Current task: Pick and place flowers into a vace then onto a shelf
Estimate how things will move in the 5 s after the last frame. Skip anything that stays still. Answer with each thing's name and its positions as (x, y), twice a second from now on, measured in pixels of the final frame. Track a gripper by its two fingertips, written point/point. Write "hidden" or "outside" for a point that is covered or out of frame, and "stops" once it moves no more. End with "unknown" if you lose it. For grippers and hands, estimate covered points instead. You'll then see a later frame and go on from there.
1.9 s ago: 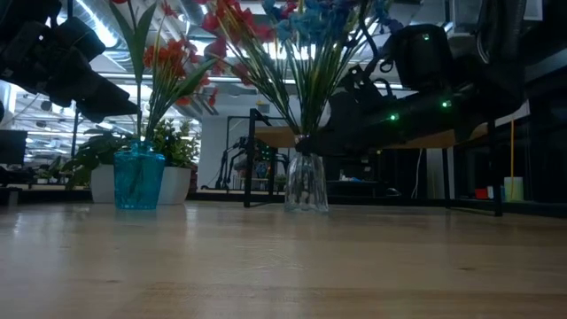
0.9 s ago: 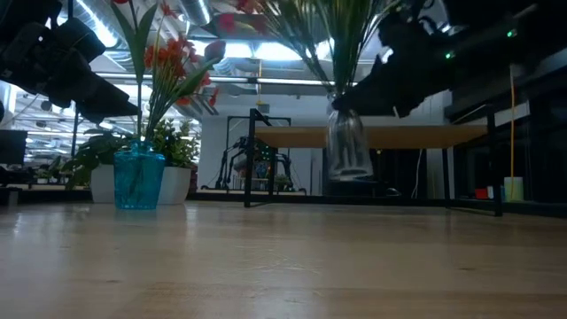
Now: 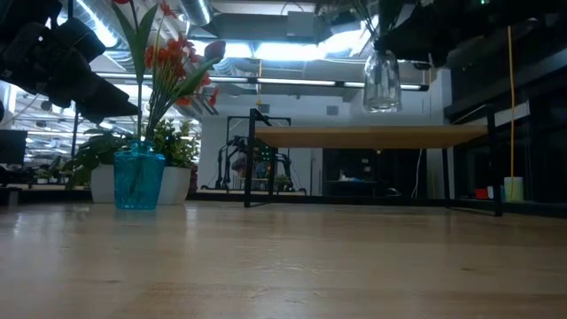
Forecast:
clear glass flower vase: (382, 77) (411, 79) (428, 89) (437, 105) (436, 108) (430, 105) stops
robot's right gripper: (372, 43)/(374, 50) (401, 51)/(406, 55) (416, 66)/(424, 68) (425, 83)/(434, 85) (424, 88)/(436, 91) (416, 81)/(431, 85) (419, 69)/(432, 74) (433, 67)/(446, 73) (434, 70)/(445, 77) (447, 60)/(455, 70) (465, 52)/(461, 64)

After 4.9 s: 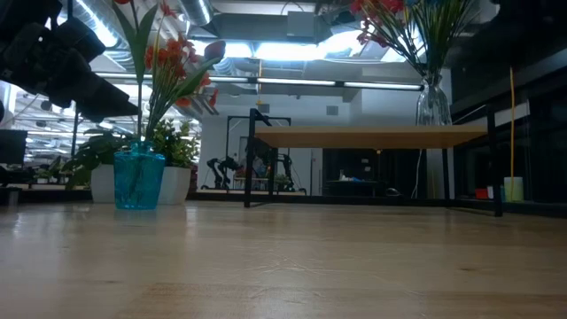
blue glass flower vase: (139, 175) (139, 175) (140, 175) (141, 175) (142, 175) (144, 175) (147, 175) (152, 175) (153, 175) (170, 150) (187, 125)
robot's left gripper: (138, 112)/(128, 101) (140, 111)/(131, 102) (141, 123)/(136, 116) (136, 152)/(135, 150) (140, 152)/(139, 148) (147, 153)/(146, 150) (157, 149)/(157, 147) (162, 153)/(162, 153) (163, 156)/(163, 155) (174, 136)/(173, 133) (194, 96)/(191, 89)
robot's right gripper: (463, 46)/(461, 60) (445, 55)/(444, 56) (443, 71)/(443, 72) (443, 71)/(443, 72) (443, 71)/(443, 72) (443, 71)/(443, 72) (443, 73)/(442, 74) (440, 82)/(440, 83) stops

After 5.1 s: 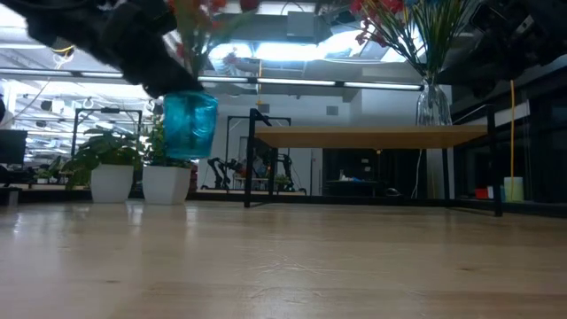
blue glass flower vase: (190, 120) (259, 78) (293, 90) (303, 105) stops
robot's left gripper: (201, 95)/(198, 89) (264, 55)/(265, 48) (295, 70)/(300, 66) (306, 84)/(312, 82) (303, 90)/(309, 88) (302, 90)/(310, 87) (303, 88)/(311, 86) (302, 85)/(309, 82) (285, 59)/(291, 57) (236, 35)/(236, 33) (188, 69)/(188, 69)
robot's right gripper: (437, 78)/(437, 79) (437, 77)/(436, 78) (437, 78)/(437, 78) (437, 87)/(437, 88) (435, 89)/(434, 90) (435, 89)/(434, 90) (435, 89)/(434, 90) (435, 91)/(435, 91) (436, 93)/(435, 93) (436, 92)/(435, 92) (427, 83)/(426, 84)

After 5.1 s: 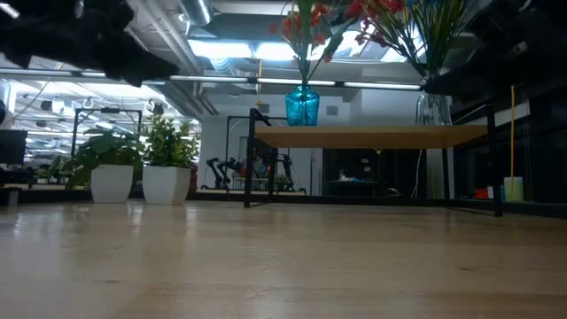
robot's left gripper: (182, 71)/(182, 71) (161, 73)/(161, 72) (160, 82)/(160, 82) stops
robot's right gripper: (426, 87)/(425, 87) (424, 81)/(424, 82) (430, 66)/(429, 67) (464, 35)/(464, 35) (450, 69)/(449, 69) (450, 77)/(448, 78) (450, 77)/(448, 78) (458, 69)/(456, 70) (471, 66)/(468, 67) stops

